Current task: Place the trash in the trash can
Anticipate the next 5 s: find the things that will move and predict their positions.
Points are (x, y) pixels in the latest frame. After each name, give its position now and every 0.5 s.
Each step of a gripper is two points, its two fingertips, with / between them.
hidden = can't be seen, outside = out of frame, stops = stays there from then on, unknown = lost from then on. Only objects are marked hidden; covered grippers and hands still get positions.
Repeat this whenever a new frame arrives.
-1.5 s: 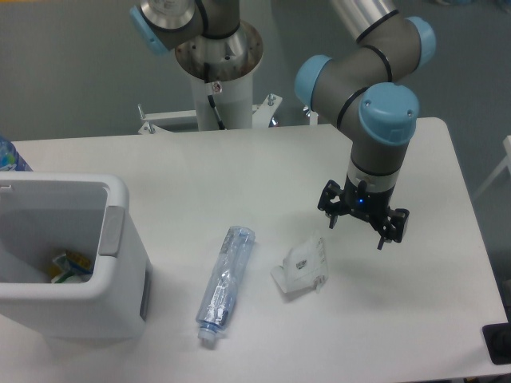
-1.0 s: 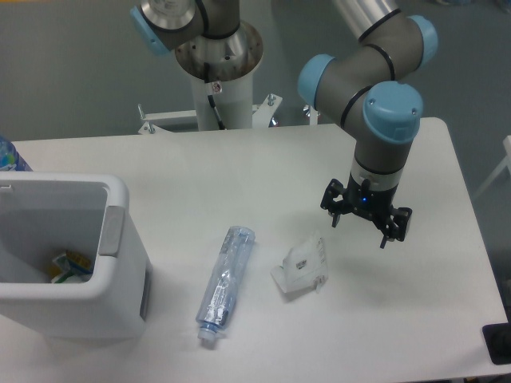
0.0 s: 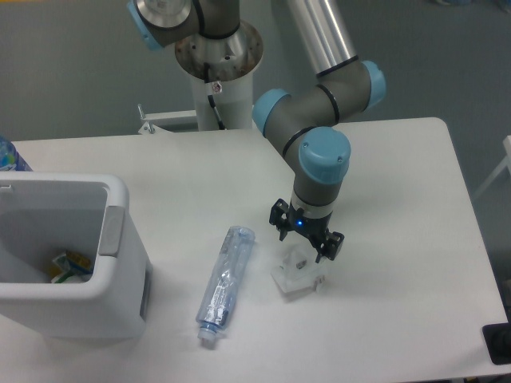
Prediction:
crumpled white wrapper: (302, 268) (282, 278) (261, 287) (205, 275) (95, 237) (85, 260) (82, 265) stops
gripper: (317, 258)/(284, 238) (310, 262)/(310, 262) (302, 285)/(302, 285) (230, 253)/(230, 253) (101, 195)/(101, 195) (71, 204)/(19, 169) (170, 256)/(111, 227) (291, 309)/(234, 291) (280, 314)/(232, 301) (257, 327)/(211, 313) (237, 323)/(195, 309)

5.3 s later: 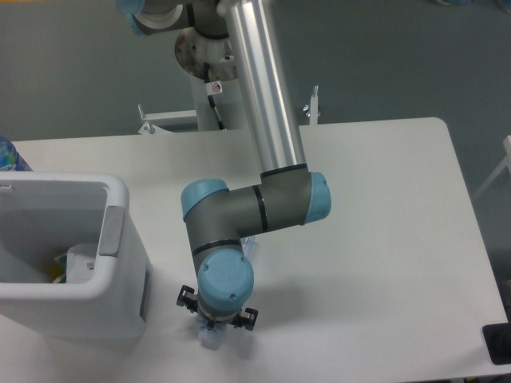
clear plastic bottle: (229, 283) (235, 286) (243, 290) (255, 294) (248, 299) (182, 264) (96, 224) (40, 219) (27, 225) (40, 251) (47, 266)
gripper: (237, 324)/(196, 310) (224, 322)/(208, 316) (248, 328)/(232, 323) (260, 329)/(243, 324) (255, 325)/(236, 319) (199, 288)/(174, 276) (108, 234)/(81, 216) (25, 243)/outside (24, 258)/outside (46, 261)/outside (191, 278)/(130, 237)

